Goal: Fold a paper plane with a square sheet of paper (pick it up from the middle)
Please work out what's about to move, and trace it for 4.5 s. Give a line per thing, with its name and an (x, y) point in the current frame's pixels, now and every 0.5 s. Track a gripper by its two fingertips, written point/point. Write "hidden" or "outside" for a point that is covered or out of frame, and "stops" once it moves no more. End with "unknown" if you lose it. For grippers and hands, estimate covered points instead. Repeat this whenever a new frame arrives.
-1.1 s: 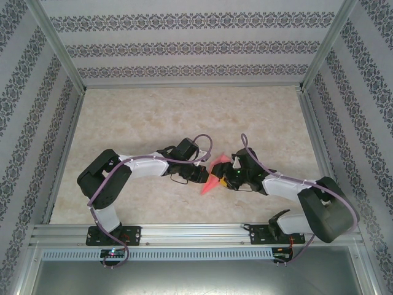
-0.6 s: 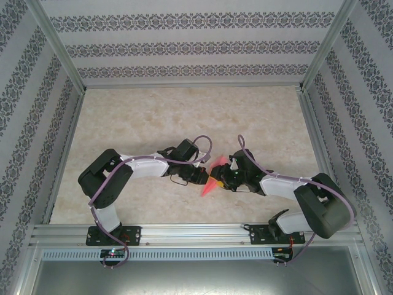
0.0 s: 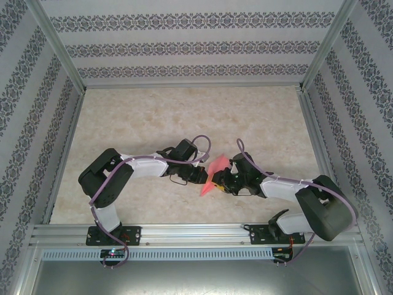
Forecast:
pink paper plane: (216, 172) (216, 172) (215, 167) (207, 168) (198, 171) (194, 173) (192, 171) stops
robot's left gripper: (206, 181)/(207, 181) (207, 180)/(208, 181) (206, 180)/(210, 181) (183, 170)/(191, 171) (168, 171)/(179, 172) (168, 172)/(179, 173) (162, 173)/(174, 174) (138, 151)/(160, 152) (112, 148)/(134, 147) (112, 142)/(134, 141)
robot's right gripper: (212, 181)/(215, 185) (211, 182)/(213, 184) (213, 180)/(213, 180) (211, 169)/(211, 169) (199, 179)/(202, 179) (195, 181)/(198, 181) (190, 181)/(198, 180) (205, 159)/(217, 157) (241, 141)/(261, 139) (256, 133)/(278, 133)

